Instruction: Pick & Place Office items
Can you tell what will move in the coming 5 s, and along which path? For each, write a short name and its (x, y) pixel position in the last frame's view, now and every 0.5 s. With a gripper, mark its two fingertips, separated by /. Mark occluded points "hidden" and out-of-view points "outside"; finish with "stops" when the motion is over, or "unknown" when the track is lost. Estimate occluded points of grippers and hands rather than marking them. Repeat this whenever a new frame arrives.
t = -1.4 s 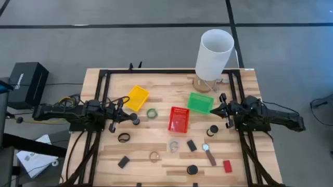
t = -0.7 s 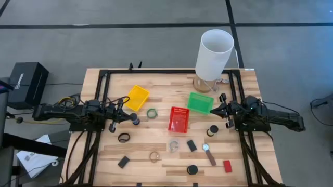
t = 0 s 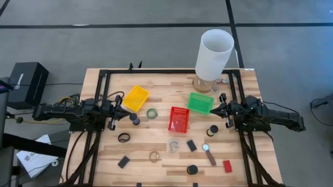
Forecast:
black wristband: (124, 138) (124, 138) (124, 138) (124, 138) hidden (124, 138) (124, 138) (124, 138) (124, 138) (125, 138) (129, 142)
robot's left gripper: (132, 113)/(132, 113) (126, 109)/(126, 109) (132, 105)/(132, 108) (150, 112)/(149, 117) (141, 133)/(140, 137) (132, 140)/(131, 144) (127, 137)/(128, 142) (128, 138)/(129, 143) (128, 140)/(128, 143) (128, 141)/(128, 142) (131, 147)/(131, 147)
robot's right gripper: (210, 111)/(210, 111) (224, 85)/(224, 85) (215, 93)/(215, 93) (210, 93)/(210, 93) stops

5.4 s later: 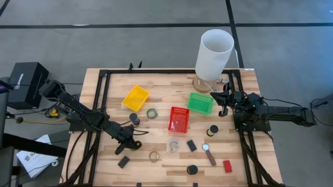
black wristband: (136, 145) (139, 123) (143, 100) (139, 91) (138, 94) (137, 96) stops
robot's left gripper: (139, 148)/(139, 149) (151, 129)/(151, 130) (152, 99)/(152, 100) (143, 92)/(143, 93) (141, 96)/(141, 97) (141, 95)/(142, 97) (141, 94)/(142, 96) (144, 93)/(145, 95) (147, 97)/(148, 99) (150, 100)/(150, 103) (150, 102)/(150, 104)
robot's right gripper: (210, 93)/(210, 93) (211, 90)/(211, 90) (211, 90)/(211, 90) (211, 90)/(211, 90) (211, 90)/(211, 90) (211, 90)/(211, 90) (211, 90)/(211, 90) (211, 90)/(211, 90) (208, 96)/(209, 90) (205, 99)/(206, 91) (193, 103)/(193, 96)

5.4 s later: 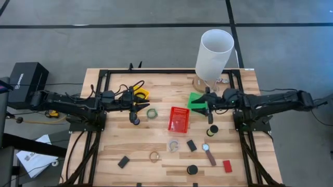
small red box: (227, 166) (227, 166) (227, 166) (227, 166) (227, 166) hidden hidden hidden hidden hidden (199, 137)
robot's left gripper: (150, 101)/(150, 104) (150, 101)/(150, 104) (150, 101)/(150, 104) (149, 95)/(149, 98) (149, 95)/(149, 97) (146, 90)/(146, 93) stops
robot's right gripper: (191, 110)/(191, 104) (201, 122)/(202, 118) (221, 144)/(225, 141) (228, 157)/(234, 151) (226, 159)/(232, 153) (229, 165)/(237, 162) (224, 168)/(232, 165) (224, 165)/(232, 163) (222, 164)/(228, 162) (214, 158)/(218, 156) (195, 136)/(198, 132)

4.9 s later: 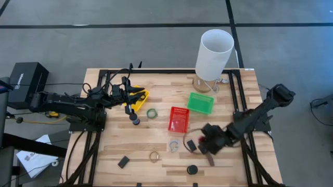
small red box: (202, 141) (188, 120) (178, 120) (177, 123) stops
robot's right gripper: (199, 142)/(202, 138) (184, 119)/(186, 115) (177, 118)/(179, 114) (176, 118)/(178, 112) (177, 118)/(178, 113) (184, 117)/(185, 112) (197, 121)/(197, 115) (206, 124)/(204, 118) (205, 125)/(203, 119) (200, 126)/(198, 120) (197, 127)/(195, 119)

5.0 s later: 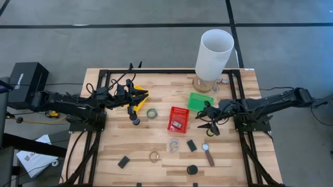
robot's right gripper: (197, 127)/(195, 119) (202, 131)/(200, 123) (206, 133)/(204, 125) (208, 132)/(207, 124) (211, 136)/(209, 128) (213, 136)/(212, 128) (213, 136)/(211, 128) (213, 137)/(211, 129) stops

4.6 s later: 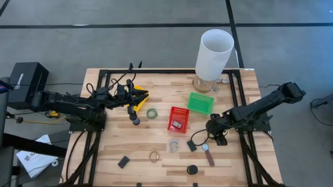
black-lidded jar with yellow-green label: (213, 132) (213, 133) (213, 133) (209, 127) (204, 114) (199, 99) stops
robot's right gripper: (212, 139)/(210, 131) (212, 138)/(211, 132) (211, 138)/(210, 132) (207, 131)/(206, 127) (199, 109)/(198, 104) (195, 103)/(194, 99) (191, 104)/(191, 100) (191, 102)/(190, 95) (189, 103)/(188, 98) (196, 112)/(195, 107) (191, 122)/(190, 117)

